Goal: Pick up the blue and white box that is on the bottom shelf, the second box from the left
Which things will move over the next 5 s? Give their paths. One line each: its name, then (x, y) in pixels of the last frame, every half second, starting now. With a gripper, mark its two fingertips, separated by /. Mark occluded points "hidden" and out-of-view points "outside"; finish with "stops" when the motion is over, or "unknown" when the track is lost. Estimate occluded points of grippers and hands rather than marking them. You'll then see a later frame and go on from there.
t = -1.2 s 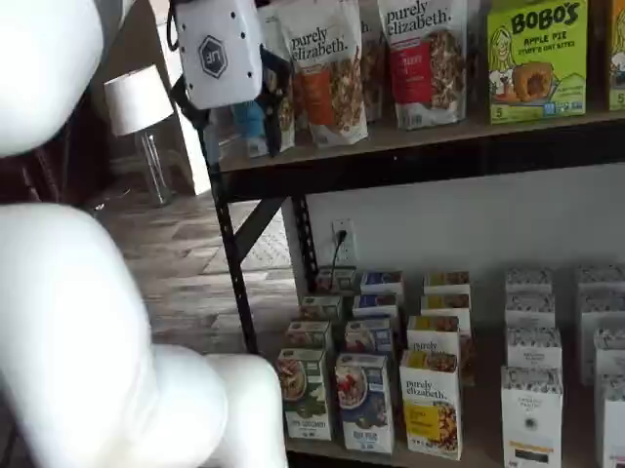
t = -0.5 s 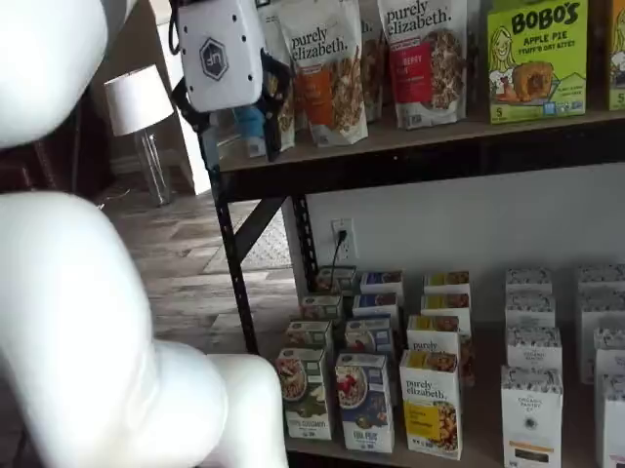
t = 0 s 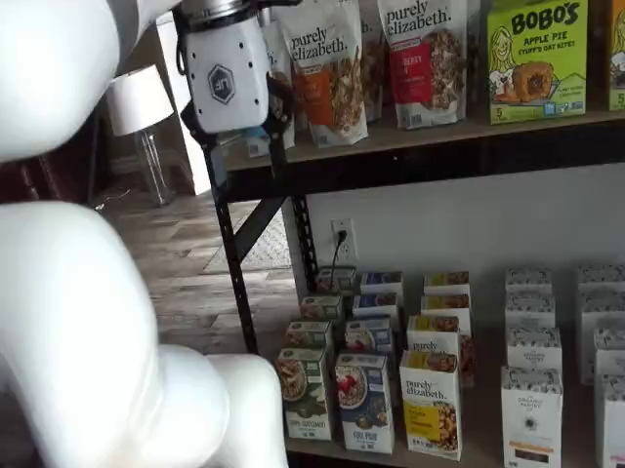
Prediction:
gripper: (222, 177)/(276, 170) (237, 201)/(289, 196) (246, 231)/(296, 229) (251, 261)/(298, 261) (261, 286)/(306, 286) (274, 298)/(318, 298) (279, 307)/(320, 308) (277, 319)/(317, 318) (284, 326)/(323, 325) (294, 332)/(331, 331) (304, 342)/(341, 340)

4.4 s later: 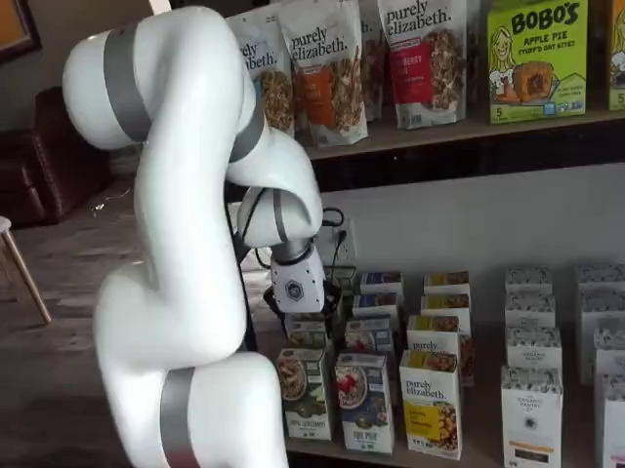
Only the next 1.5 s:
gripper: (292, 331)/(330, 330) (302, 340)/(339, 339) (314, 346)/(351, 344) (321, 350)/(357, 348)

